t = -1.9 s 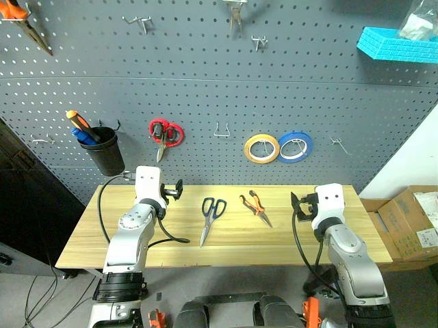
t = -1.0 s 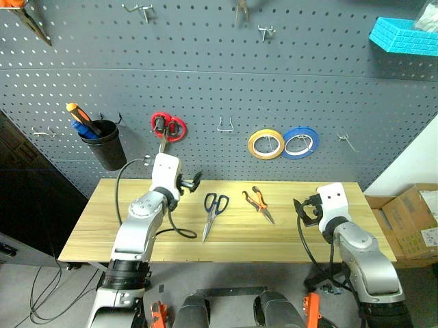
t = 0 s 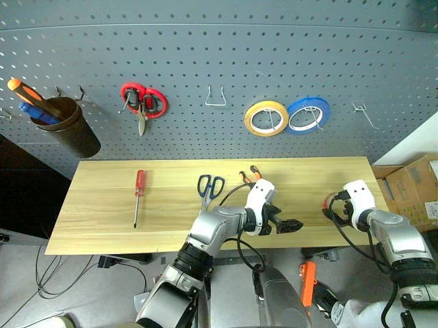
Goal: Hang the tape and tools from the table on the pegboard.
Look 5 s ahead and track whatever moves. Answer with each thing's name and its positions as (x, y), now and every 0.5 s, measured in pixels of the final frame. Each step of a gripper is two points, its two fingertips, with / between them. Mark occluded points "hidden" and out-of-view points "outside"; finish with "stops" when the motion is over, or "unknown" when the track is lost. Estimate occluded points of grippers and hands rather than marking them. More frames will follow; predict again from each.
red tape roll: (338, 203) hidden (350, 202) (362, 184) (381, 148) (390, 126) (382, 129) (380, 133) (366, 131) (352, 128) (343, 128)
left gripper: (276, 208)/(303, 224) (275, 208)/(300, 223) (279, 203)/(303, 218) (283, 182)/(307, 198) (287, 155)/(313, 172) (288, 138)/(316, 156) (288, 138)/(315, 156) (288, 138)/(315, 156) (287, 138)/(314, 156) (286, 138)/(313, 156) (271, 152)/(296, 167)
right gripper: (322, 210)/(348, 202) (320, 209)/(343, 202) (332, 209)/(345, 204) (346, 191)/(353, 188) (359, 156)/(366, 155) (364, 134)/(372, 133) (357, 137)/(364, 135) (355, 142)/(365, 140) (342, 149)/(360, 148) (328, 156)/(356, 155) (311, 178)/(343, 175)

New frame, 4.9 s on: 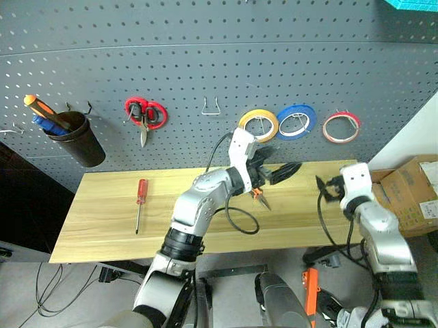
red tape roll: (342, 128) (349, 128) (357, 127) (362, 126) (363, 125) (368, 125) (368, 125) (369, 135) (367, 145) (365, 147) (366, 149)
orange and black pliers: (256, 192) (258, 189) (261, 186) (261, 184) (260, 184) (263, 186) (257, 174) (234, 133) (224, 97) (232, 82) (237, 83)
blue-handled scissors: hidden hidden (213, 195) (213, 195) (212, 194) (214, 193) (213, 194) (217, 198) (220, 202) stops
red-handled screwdriver: (141, 202) (143, 198) (144, 193) (145, 191) (144, 190) (145, 189) (143, 189) hidden hidden hidden hidden
left gripper: (277, 148)/(302, 163) (244, 170)/(271, 180) (211, 193)/(240, 197) (202, 200)/(231, 202) (205, 199)/(234, 201) (210, 192)/(238, 195) (210, 175)/(238, 182) (197, 165)/(228, 173) (189, 156)/(222, 163) (192, 144)/(225, 150) (193, 140)/(225, 147)
right gripper: (316, 176)/(348, 174) (292, 188)/(320, 182) (268, 200)/(291, 190) (259, 199)/(276, 190) (259, 194)/(270, 188) (262, 194)/(270, 189) (255, 184)/(263, 179) (229, 145)/(242, 138) (216, 112)/(231, 104) (224, 93)/(235, 90) (229, 92)/(238, 90)

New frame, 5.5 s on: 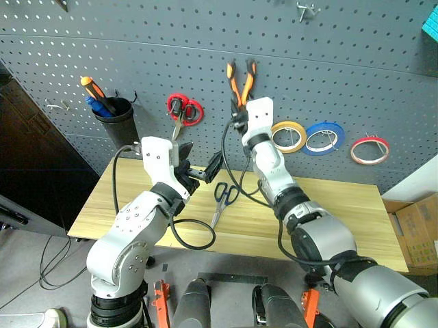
red tape roll: (370, 150) (370, 150) (369, 149) (366, 146) (361, 139) (363, 137) (361, 134) (360, 133) (361, 135) (360, 142) (359, 147)
orange and black pliers: (242, 95) (248, 106) (250, 107) (248, 105) (240, 101) (240, 98) (236, 96) (235, 96) (237, 98) (240, 104) (242, 109)
blue-handled scissors: (222, 203) (222, 203) (222, 203) (221, 202) (216, 201) (217, 200) (216, 200) (211, 198) (199, 165) (178, 151) (166, 139)
left gripper: (192, 142)/(224, 150) (193, 144)/(225, 150) (195, 146)/(227, 153) (185, 161)/(214, 161) (196, 210)/(220, 206) (200, 211)/(222, 211) (205, 210)/(213, 210) (203, 206)/(208, 208) (194, 177)/(198, 178) (177, 168)/(182, 169) (168, 159)/(173, 160)
right gripper: (233, 102)/(242, 100) (233, 113)/(252, 111) (234, 118)/(266, 115) (228, 165)/(249, 141) (234, 200)/(242, 167) (241, 214)/(246, 181) (244, 219)/(248, 186) (242, 215)/(247, 182) (235, 191)/(246, 161) (233, 177)/(247, 148) (232, 169)/(248, 141)

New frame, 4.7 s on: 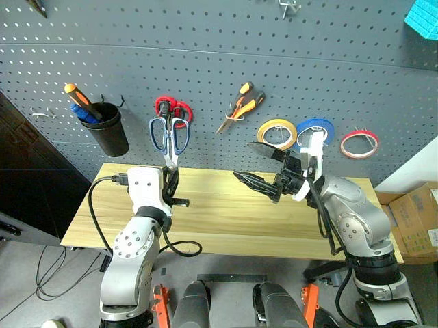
red tape roll: (359, 144) (359, 148) (358, 150) (358, 150) (357, 150) (355, 149) (359, 144) (367, 135) (373, 126) (370, 124) (369, 126)
orange and black pliers: (241, 107) (243, 110) (244, 112) (243, 112) (243, 113) (242, 112) (241, 106) (241, 94) (240, 83) (236, 82) (235, 83)
blue-handled scissors: (170, 145) (164, 136) (166, 132) (170, 132) (174, 132) (175, 130) (169, 123) (163, 113) (155, 103) (150, 105) (155, 106)
red-handled screwdriver: hidden hidden hidden hidden hidden hidden (154, 196) (150, 190) (146, 184) (144, 184) (162, 184)
left gripper: (170, 165)/(176, 166) (166, 155)/(171, 157) (165, 152)/(174, 153) (164, 153)/(182, 154) (162, 155)/(189, 156) (145, 181)/(176, 183) (126, 203)/(155, 205) (130, 191)/(157, 192) (135, 180)/(156, 180) (141, 179)/(150, 180) (163, 177)/(169, 178)
right gripper: (233, 172)/(248, 143) (232, 167)/(248, 140) (232, 165)/(248, 137) (233, 165)/(249, 138) (234, 165)/(251, 138) (225, 185)/(239, 156) (214, 210)/(224, 179) (224, 209)/(230, 178) (232, 208)/(235, 178) (233, 205)/(238, 176) (225, 188)/(236, 161)

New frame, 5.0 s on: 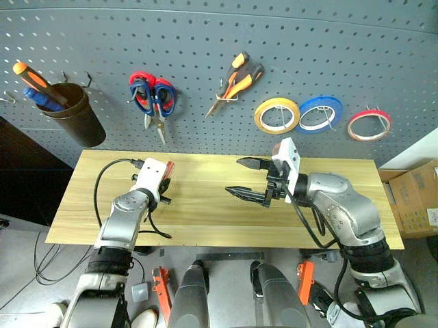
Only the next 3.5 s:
red tape roll: (369, 126) (360, 145) (367, 158) (363, 158) (354, 155) (344, 153) (340, 153) (336, 154)
orange and black pliers: (235, 83) (242, 106) (255, 116) (250, 117) (243, 118) (237, 118) (234, 122) (231, 126)
blue-handled scissors: (155, 106) (170, 123) (185, 127) (185, 130) (177, 132) (171, 133) (171, 138) (170, 142)
red-handled screwdriver: (162, 184) (114, 150) (102, 74) (120, 62) (119, 97) (116, 120) (116, 124) (115, 128)
left gripper: (163, 177)/(169, 178) (111, 150)/(118, 151) (101, 83)/(109, 84) (117, 68)/(125, 69) (108, 94)/(124, 93) (96, 114)/(132, 110) (135, 138)/(170, 136) (174, 163)/(209, 163)
right gripper: (225, 188)/(236, 161) (211, 166)/(226, 139) (203, 140)/(219, 113) (203, 118)/(226, 96) (210, 118)/(234, 98) (220, 123)/(245, 105) (248, 146)/(277, 137) (276, 168)/(309, 168)

